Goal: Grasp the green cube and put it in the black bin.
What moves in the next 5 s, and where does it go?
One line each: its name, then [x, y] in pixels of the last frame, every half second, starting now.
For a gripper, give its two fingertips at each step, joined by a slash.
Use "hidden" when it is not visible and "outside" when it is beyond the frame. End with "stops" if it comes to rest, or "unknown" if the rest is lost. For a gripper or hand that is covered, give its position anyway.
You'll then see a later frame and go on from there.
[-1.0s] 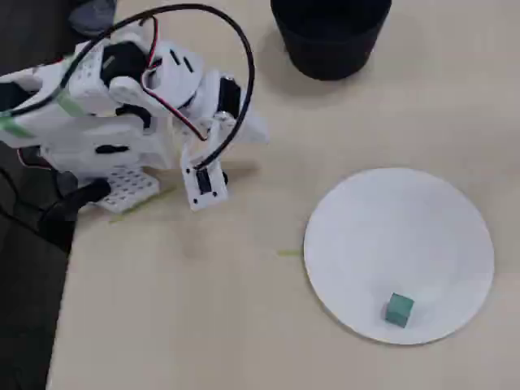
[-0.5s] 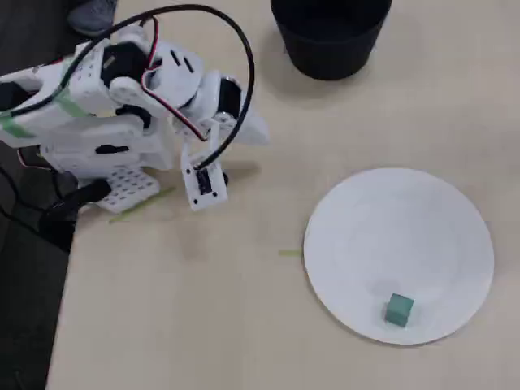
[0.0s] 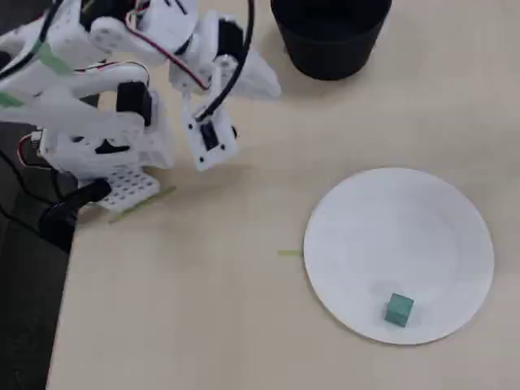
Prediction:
green cube: [399, 310] [399, 310] [399, 310] [399, 310] [399, 310] [399, 310] [396, 299] [393, 289] [396, 51] hidden hidden
white robot gripper: [280, 93]/[276, 98] [349, 175]/[342, 177] [389, 240]/[377, 239] [409, 281]/[379, 277] [432, 305]/[383, 300] [437, 319]/[387, 310] [421, 306]/[384, 298] [405, 293]/[382, 287] [409, 46]/[385, 57] outside outside

